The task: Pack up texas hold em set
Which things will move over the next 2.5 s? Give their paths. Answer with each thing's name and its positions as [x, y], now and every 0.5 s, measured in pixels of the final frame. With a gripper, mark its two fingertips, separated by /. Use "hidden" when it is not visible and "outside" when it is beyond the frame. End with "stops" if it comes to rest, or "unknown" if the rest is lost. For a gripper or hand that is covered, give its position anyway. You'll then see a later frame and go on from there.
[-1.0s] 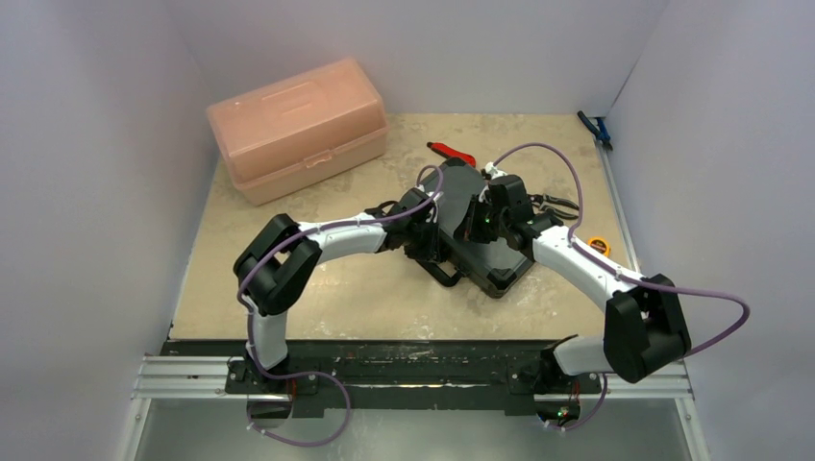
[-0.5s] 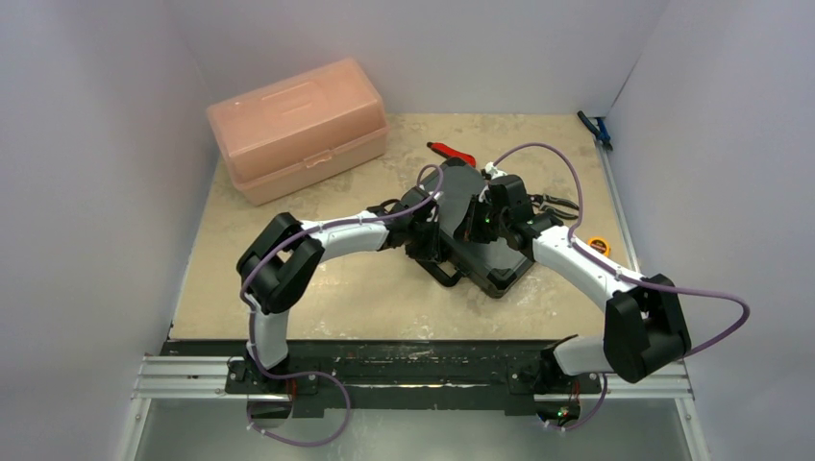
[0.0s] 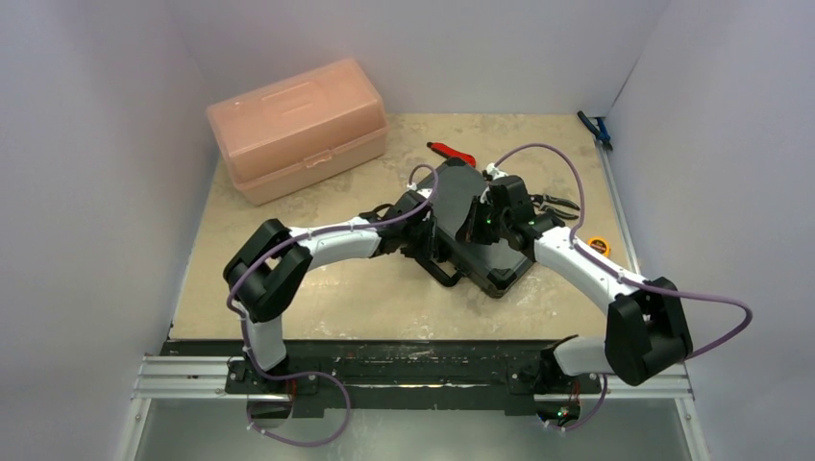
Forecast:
robot's left gripper: [432, 256]/[438, 257] [412, 249]/[427, 251] [378, 226]/[410, 233] [324, 210]/[364, 220] [278, 217]/[323, 228] [271, 218]/[316, 228]
robot's right gripper: [458, 235]/[458, 235] [465, 240]/[472, 241] [458, 225]/[484, 226] [473, 204]/[505, 202] [507, 184]/[539, 184] [498, 187]/[529, 191]

